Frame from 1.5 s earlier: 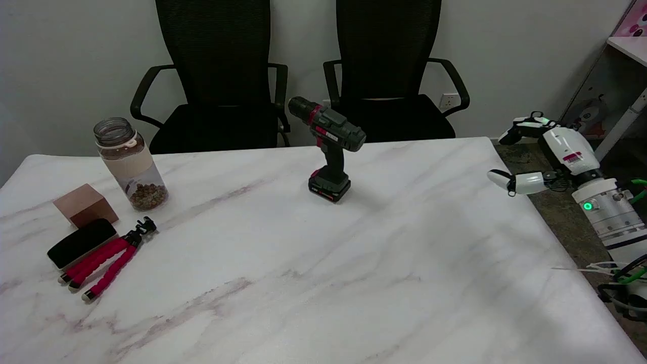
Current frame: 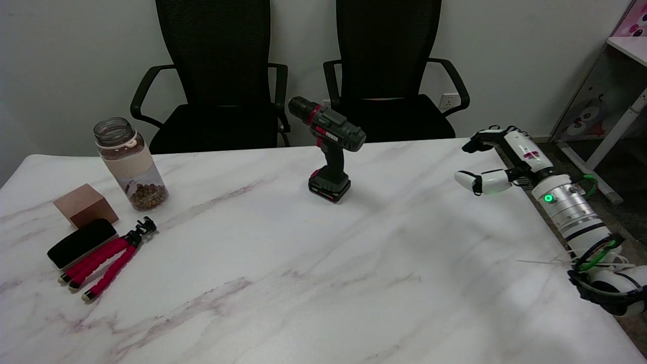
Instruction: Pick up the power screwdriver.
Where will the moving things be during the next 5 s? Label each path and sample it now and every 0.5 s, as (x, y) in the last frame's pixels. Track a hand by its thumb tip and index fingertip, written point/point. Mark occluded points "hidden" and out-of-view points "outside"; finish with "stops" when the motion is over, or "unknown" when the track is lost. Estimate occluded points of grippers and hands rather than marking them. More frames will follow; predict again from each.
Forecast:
white five-fingered robot hand: (456, 175)/(463, 149) (424, 178)/(429, 154) (392, 180)/(396, 159) (370, 185)/(374, 163) (352, 191)/(355, 168) (350, 191)/(354, 166) (353, 185)/(361, 156) (358, 178)/(365, 147) (358, 168)/(359, 139) (354, 172)/(350, 136) (340, 170)/(338, 133)

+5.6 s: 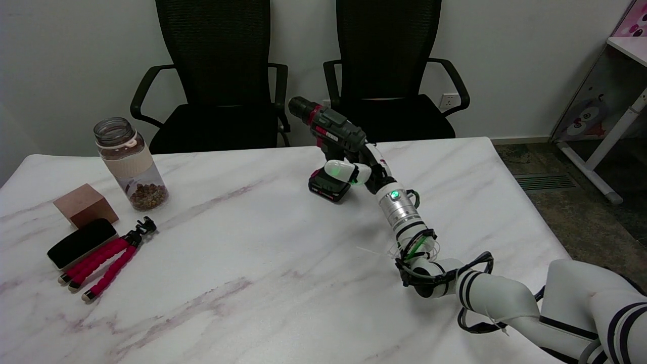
white five-fingered robot hand: (327, 166)/(326, 134) (321, 163)/(321, 135) (319, 159)/(320, 135) (318, 156)/(318, 134) (313, 153)/(316, 134) (302, 153)/(312, 134) (297, 153)/(310, 135) (299, 153)/(310, 136) (301, 151)/(310, 136) stops

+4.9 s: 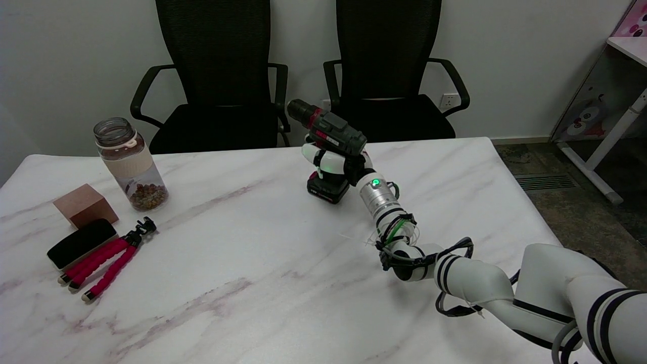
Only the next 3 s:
dark green and red power screwdriver: (329, 151) (330, 150) (331, 151) (329, 152) (328, 144) (325, 129) (321, 114)
white five-fingered robot hand: (304, 148)/(307, 138) (305, 146)/(311, 140) (305, 146)/(312, 141) (302, 146)/(310, 141) (300, 139)/(308, 132) (295, 123)/(305, 117) (290, 108)/(301, 102)

